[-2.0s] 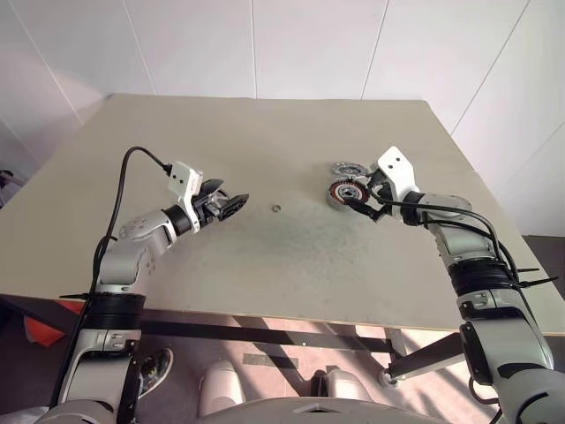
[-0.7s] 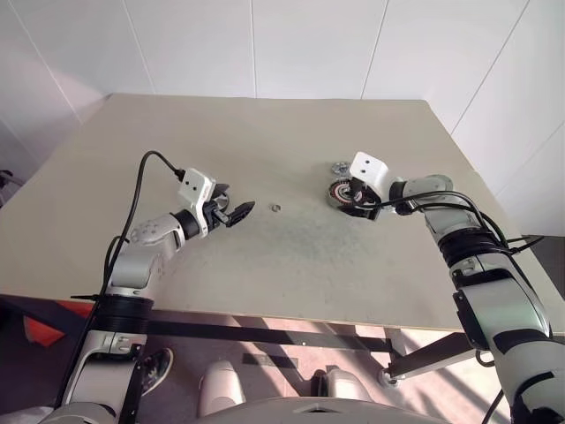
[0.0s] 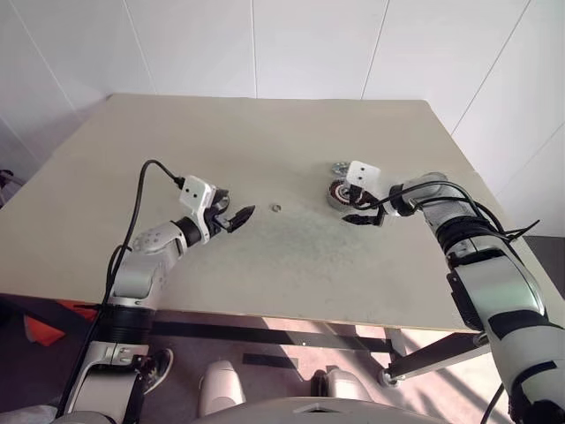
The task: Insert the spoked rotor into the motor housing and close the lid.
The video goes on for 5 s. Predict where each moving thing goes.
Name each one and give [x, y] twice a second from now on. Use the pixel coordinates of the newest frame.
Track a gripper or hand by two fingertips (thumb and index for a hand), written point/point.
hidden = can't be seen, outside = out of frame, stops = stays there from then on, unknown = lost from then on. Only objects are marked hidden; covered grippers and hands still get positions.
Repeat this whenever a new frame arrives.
round motor housing with copper coils: [348, 194] [346, 195] [346, 200] [345, 204] [339, 221] [329, 227] stops
grey metal motor lid: [350, 169] [348, 169] [339, 172] [330, 176] [322, 193] [317, 196] stops
left gripper: [229, 191]/[255, 206] [226, 192]/[253, 206] [227, 191]/[254, 206] [228, 191]/[255, 206] [230, 194]/[257, 209] [231, 194]/[257, 208] [242, 194]/[269, 208] [262, 197]/[288, 211] [267, 201]/[293, 212] [271, 202]/[293, 212] [276, 203]/[289, 209]
right gripper: [342, 218]/[349, 188] [336, 222]/[343, 189] [338, 223]/[344, 189] [340, 223]/[344, 190] [336, 242]/[341, 206] [315, 235]/[322, 198] [298, 214]/[310, 181] [297, 201]/[317, 174] [298, 194]/[319, 168] [298, 189]/[320, 164] [299, 186]/[322, 162]

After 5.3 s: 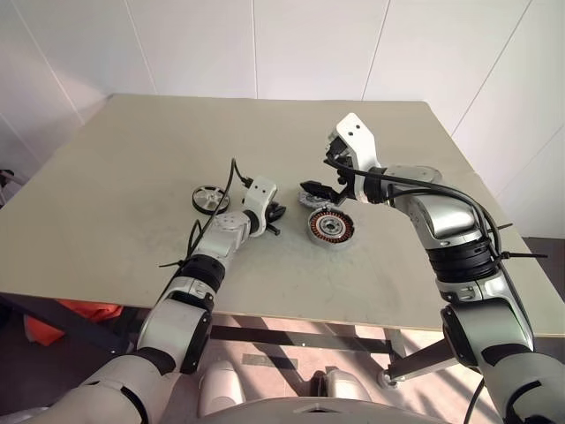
round motor housing with copper coils: [331, 228] [333, 228] [335, 229] [338, 229] stops
grey metal motor lid: [318, 197] [320, 197] [323, 196] [326, 196] [329, 197] stops
spoked metal rotor: [211, 200] [213, 199] [215, 198] [216, 198] [220, 198] stops
left gripper: [279, 203]/[286, 208] [298, 209]/[303, 215] [321, 217]/[325, 223] [341, 223]/[343, 231] [346, 222]/[348, 229] [352, 221]/[354, 227] [352, 212]/[359, 220] [294, 191]/[308, 201] [226, 182]/[244, 185] [201, 190]/[214, 185] [217, 196]/[223, 189]
right gripper: [299, 184]/[323, 161] [316, 162]/[343, 139] [338, 135]/[369, 112] [351, 110]/[383, 83] [359, 162]/[382, 132] [366, 213]/[382, 180] [364, 230]/[377, 196] [350, 224]/[365, 194] [340, 211]/[354, 193] [339, 199]/[348, 189] [342, 193]/[349, 185]

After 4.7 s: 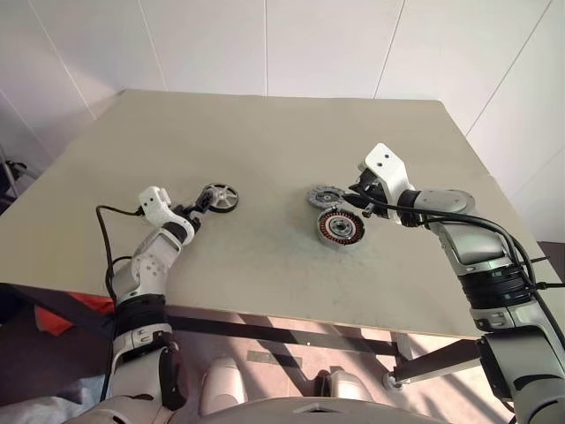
spoked metal rotor: [220, 198] [224, 197] [222, 194] [306, 192] [341, 223] [343, 221] [341, 224] [340, 225] [336, 224] stops
left gripper: [206, 196]/[213, 189] [225, 196]/[230, 189] [233, 201]/[237, 194] [315, 204]/[314, 198] [347, 237]/[348, 231] [347, 235]/[349, 229] [344, 233]/[347, 227] [312, 228]/[317, 224] [294, 221]/[298, 215] [275, 213]/[279, 207] [264, 211]/[268, 205]
right gripper: [341, 196]/[349, 187] [343, 191]/[350, 183] [350, 188]/[359, 180] [396, 189]/[401, 183] [398, 191]/[403, 185] [402, 189]/[406, 183] [398, 188]/[402, 181] [383, 187]/[387, 179] [368, 208]/[369, 198] [352, 229]/[351, 217] [344, 239]/[339, 220]

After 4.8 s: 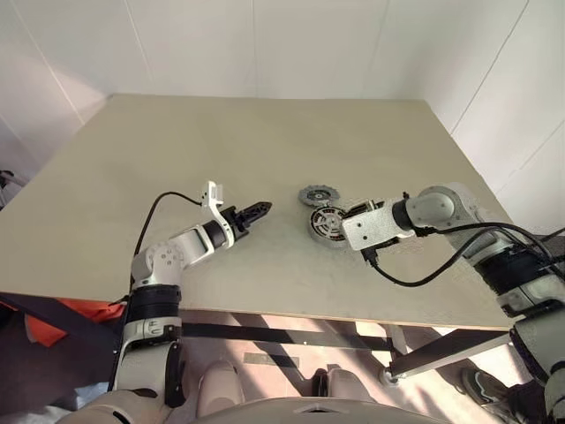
round motor housing with copper coils: [331, 226] [335, 227] [335, 226] [335, 226] [331, 226] [329, 226] [325, 226] [317, 219] [301, 216] [286, 213] [278, 217]
grey metal motor lid: [319, 195] [323, 196] [322, 195] [322, 195] [318, 195] [314, 196] [308, 197] [305, 193] [311, 194] [317, 196] [316, 205]
spoked metal rotor: [331, 223] [336, 223] [335, 223] [335, 223] [331, 223] [329, 223] [326, 223] [318, 216] [302, 212] [286, 208] [278, 214]
left gripper: [267, 209]/[272, 203] [258, 213]/[262, 207] [261, 216]/[266, 210] [260, 217]/[264, 211] [263, 223]/[267, 217] [265, 228]/[270, 222] [265, 229]/[270, 223] [262, 230]/[266, 224] [243, 235]/[247, 228] [224, 241]/[227, 233] [239, 233]/[243, 225]
right gripper: [343, 237]/[341, 218] [345, 242]/[337, 222] [349, 246]/[341, 229] [345, 248]/[335, 231] [340, 245]/[335, 230] [337, 243]/[335, 229] [333, 240]/[329, 226] [319, 232]/[315, 216] [297, 224]/[292, 212] [275, 216]/[269, 208] [290, 212]/[284, 205]
human hand: outside [563, 207]/[559, 208] [561, 216]/[553, 217] [563, 216]/[560, 218] [561, 219]/[554, 221] [560, 220]/[551, 222] [557, 216]/[547, 217] [555, 210]/[544, 213] [559, 216]/[551, 218] [563, 221]/[558, 223] outside

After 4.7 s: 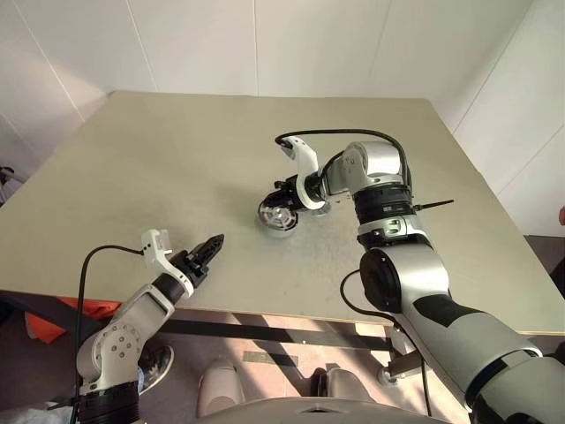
grey metal motor lid: [316, 202] [316, 207] [316, 211] [317, 211] [313, 211] [310, 210] [307, 206] [302, 185] [301, 182] [293, 183] [287, 184]
left gripper: [221, 242]/[224, 234] [251, 227]/[255, 219] [282, 211]/[286, 204] [287, 219]/[291, 213] [284, 220]/[289, 214] [282, 220]/[286, 214] [281, 222]/[285, 216] [280, 221]/[284, 215] [282, 221]/[286, 215] [264, 196]/[269, 190] [224, 159]/[230, 152]
right gripper: [269, 209]/[263, 202] [304, 214]/[298, 207] [338, 218]/[333, 212] [338, 217]/[332, 208] [343, 228]/[326, 208] [325, 226]/[311, 206] [298, 210]/[288, 191] [287, 194]/[275, 174] [285, 194]/[272, 175] [284, 190]/[275, 168] [282, 187]/[276, 165]

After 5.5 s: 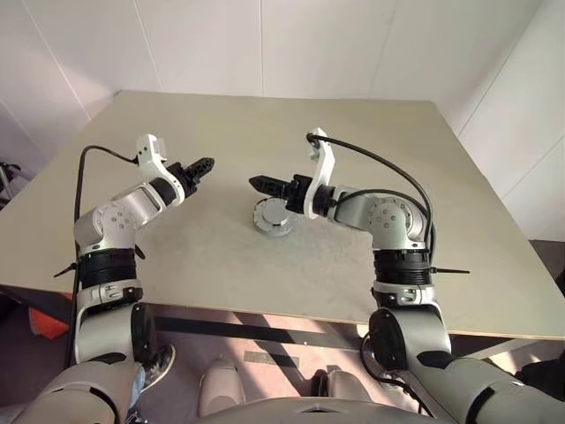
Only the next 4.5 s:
left gripper: [211, 166]/[215, 159] [228, 182]/[233, 175] [229, 212]/[234, 205] [230, 216]/[236, 208] [237, 235]/[244, 230] stops
right gripper: [260, 191]/[249, 180] [263, 197]/[285, 183] [252, 216]/[275, 199] [256, 216]/[275, 200] [253, 209]/[273, 194] stops

